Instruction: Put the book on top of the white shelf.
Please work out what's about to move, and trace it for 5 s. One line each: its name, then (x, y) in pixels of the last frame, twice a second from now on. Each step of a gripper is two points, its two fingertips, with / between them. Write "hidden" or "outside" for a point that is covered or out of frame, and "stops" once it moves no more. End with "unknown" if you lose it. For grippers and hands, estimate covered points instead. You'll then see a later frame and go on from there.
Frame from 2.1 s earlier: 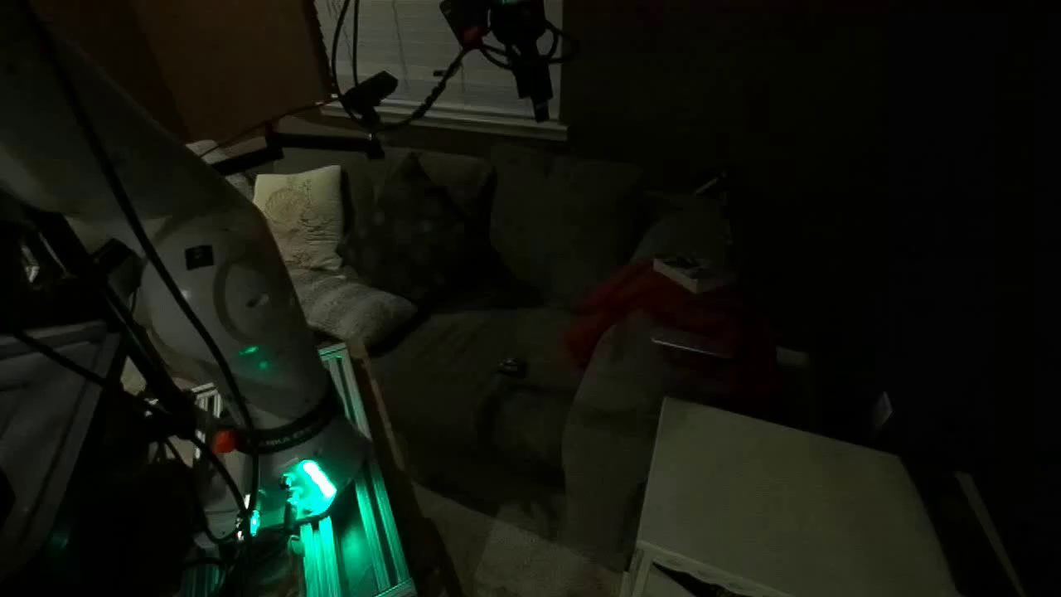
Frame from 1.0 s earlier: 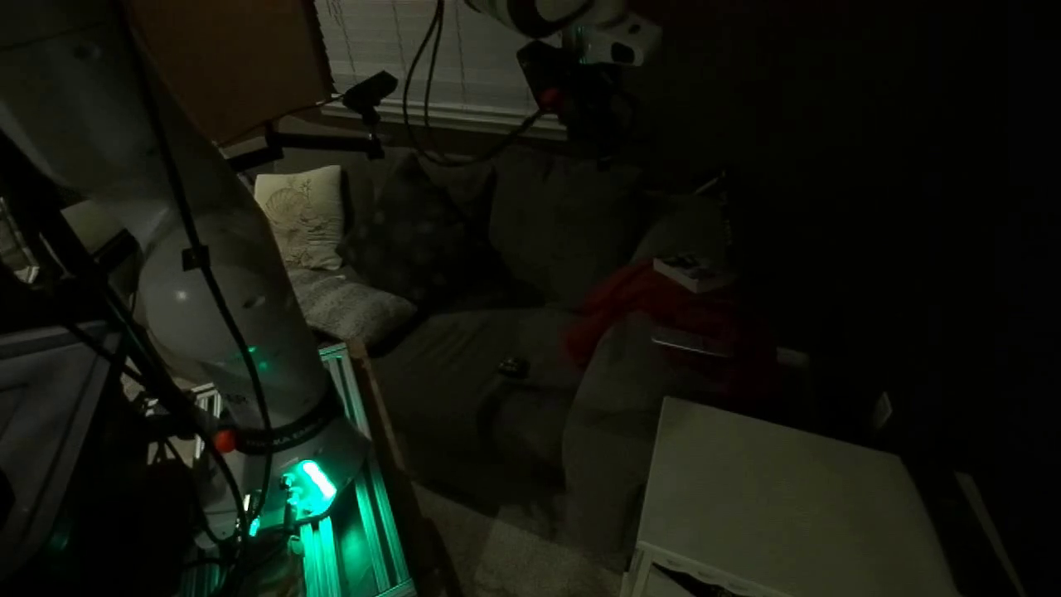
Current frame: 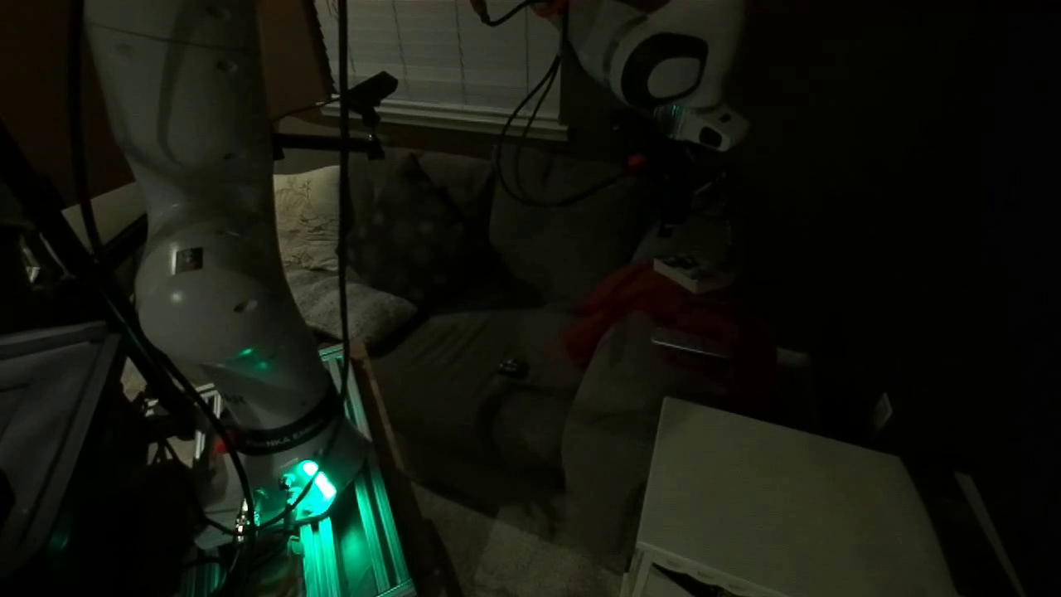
paperback book: (695, 270) (695, 270) (695, 270) (695, 270) (695, 270) (695, 270) (695, 270) (695, 270) (695, 270) (695, 263) (695, 249)
gripper: (666, 234)/(655, 205) (700, 246)/(690, 205) (701, 284)/(694, 243) (697, 295)/(693, 256) (697, 289)/(688, 251) (701, 291)/(691, 253) (717, 286)/(707, 249) (713, 303)/(704, 267) (710, 296)/(706, 276) (710, 285)/(707, 272) (715, 258)/(712, 245)

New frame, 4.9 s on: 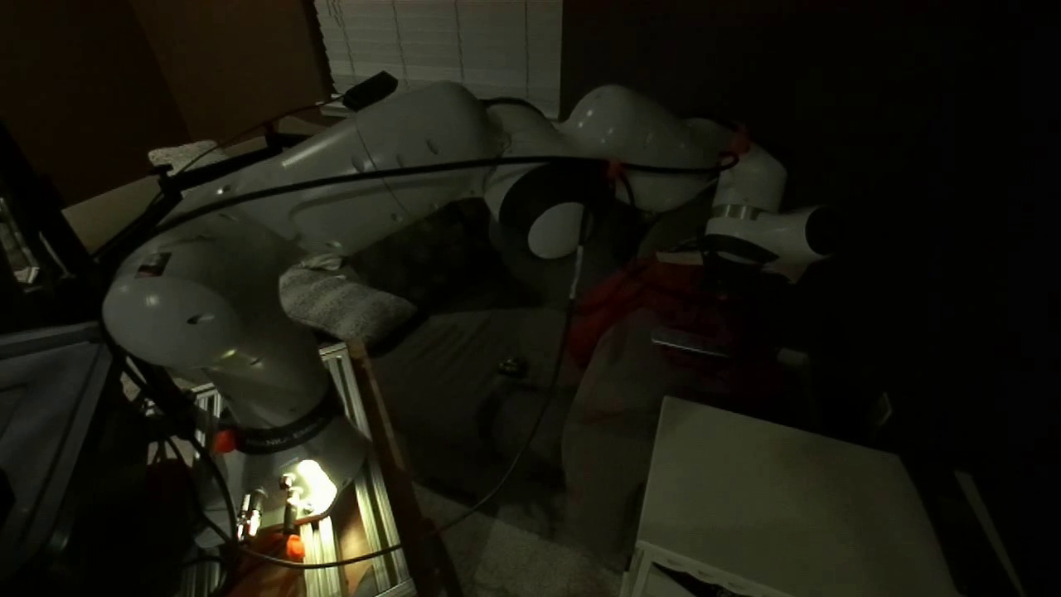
paperback book: (696, 254) (688, 222) (686, 245) (679, 276) (668, 287) (671, 286) (692, 274) (713, 270) (708, 274) (691, 279) (687, 280)
gripper: (715, 262)/(712, 250) (711, 227)/(707, 214) (716, 258)/(710, 245) (700, 288)/(694, 275) (692, 299)/(687, 287) (695, 300)/(690, 287) (714, 282)/(708, 271) (743, 267)/(735, 257) (730, 275)/(721, 265) (712, 277)/(704, 267) (708, 277)/(701, 268)

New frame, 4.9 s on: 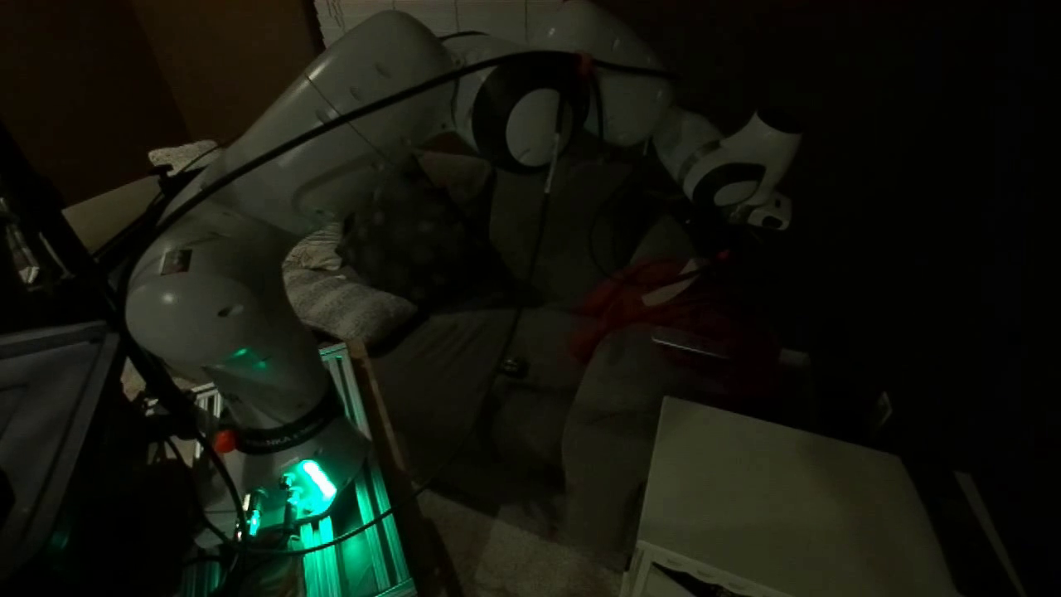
paperback book: (686, 280) (694, 274) (734, 235) (751, 269) (768, 302) (771, 306) (781, 334) (791, 366) (786, 391) hidden hidden
gripper: (709, 277)/(701, 268) (713, 269)/(705, 261) (765, 220)/(757, 211) (828, 241)/(820, 230) (777, 301)/(777, 288) (776, 302)/(776, 289) (800, 341)/(806, 325) (824, 404)/(831, 383) (809, 414)/(817, 394) (809, 472)/(820, 451) (814, 527)/(832, 493)

